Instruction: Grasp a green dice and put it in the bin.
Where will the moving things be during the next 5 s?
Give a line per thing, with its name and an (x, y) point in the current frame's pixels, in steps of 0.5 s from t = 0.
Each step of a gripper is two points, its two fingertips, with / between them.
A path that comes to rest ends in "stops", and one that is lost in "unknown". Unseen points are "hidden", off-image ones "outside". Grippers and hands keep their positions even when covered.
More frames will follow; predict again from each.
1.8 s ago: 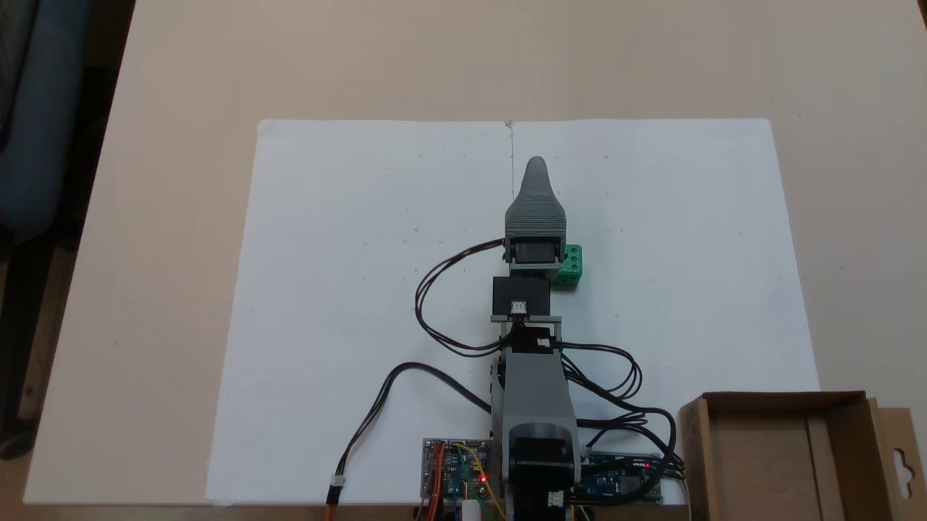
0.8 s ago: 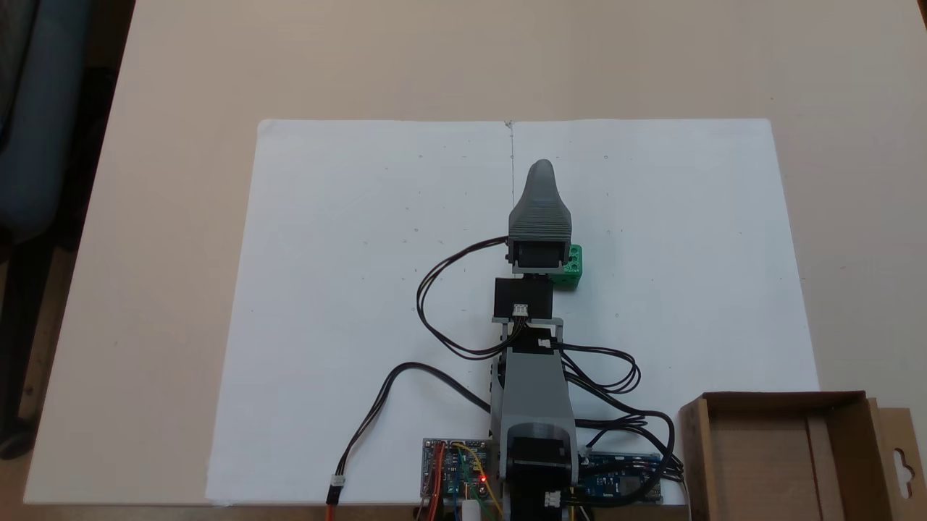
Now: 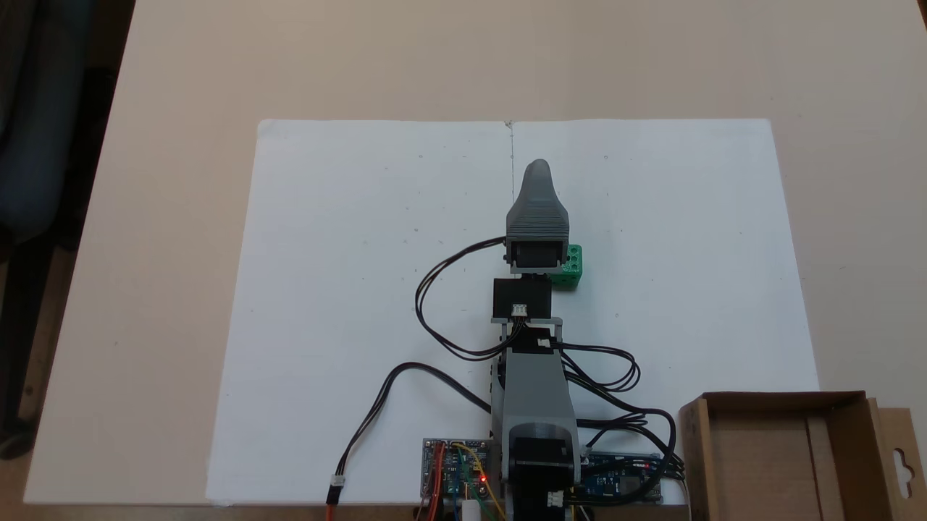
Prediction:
gripper: (538, 173)/(533, 171) (539, 173)/(534, 171) (539, 172)/(534, 171) (532, 129)/(528, 164) (542, 119)/(537, 171) (520, 157)/(520, 215) (523, 157)/(523, 215) (558, 181)/(554, 238) (572, 193)/(569, 252) (571, 206)/(567, 264) (555, 192)/(557, 249)

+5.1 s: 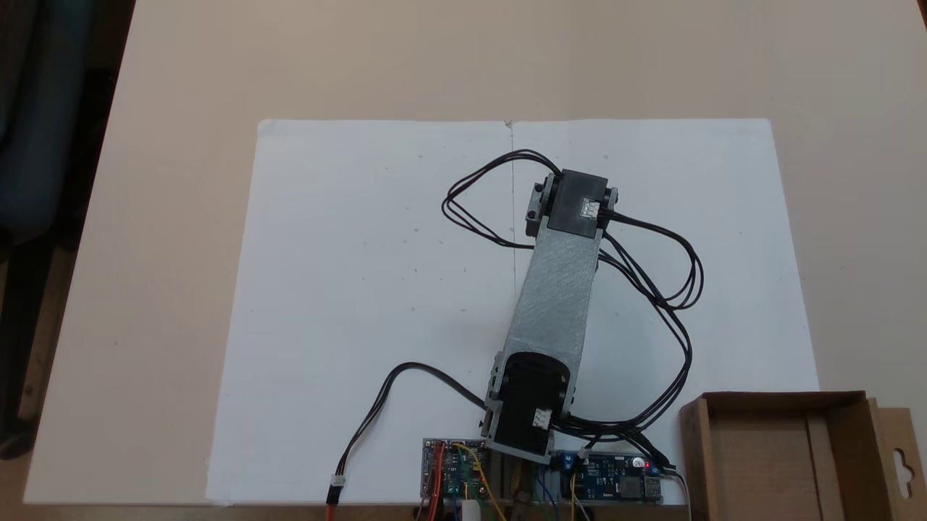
gripper: (554, 193)/(556, 247) (559, 195)/(560, 248) (562, 191)/(561, 242) (559, 207)/(557, 257) (561, 201)/(558, 251) (560, 202)/(558, 253) (560, 203)/(558, 252) (561, 205)/(558, 251) (565, 210)/(561, 256) stops

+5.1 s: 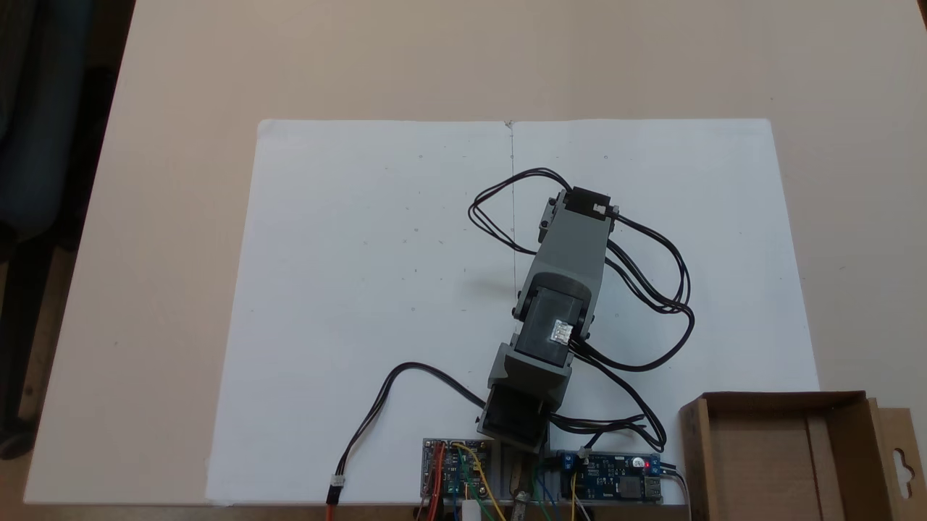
green dice: hidden hidden hidden hidden hidden hidden hidden hidden (814, 483) (777, 511) (772, 509)
gripper: (564, 215)/(563, 260) (564, 219)/(564, 260) (569, 235)/(568, 259) (561, 225)/(562, 249) (575, 179)/(573, 204) (646, 155)/(637, 181) (815, 248)/(786, 267) (868, 424)/(830, 430) (883, 445)/(836, 452) outside/(878, 366) (757, 46)/(720, 102)

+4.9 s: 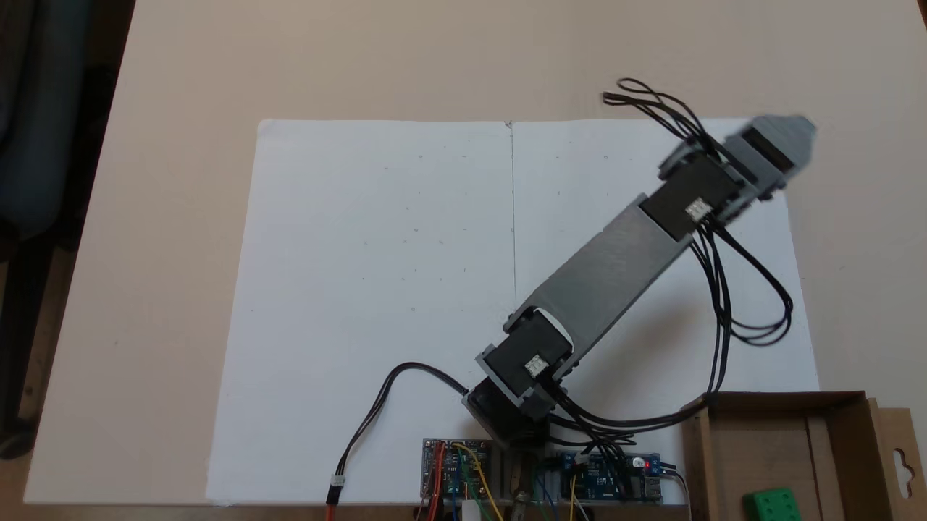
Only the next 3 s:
gripper: (811, 80)/(765, 132) (580, 42)/(569, 100) (516, 131)/(514, 178) (516, 150)/(514, 189) (518, 169)/(515, 199) (531, 164)/(526, 176) (536, 172)/(530, 172)

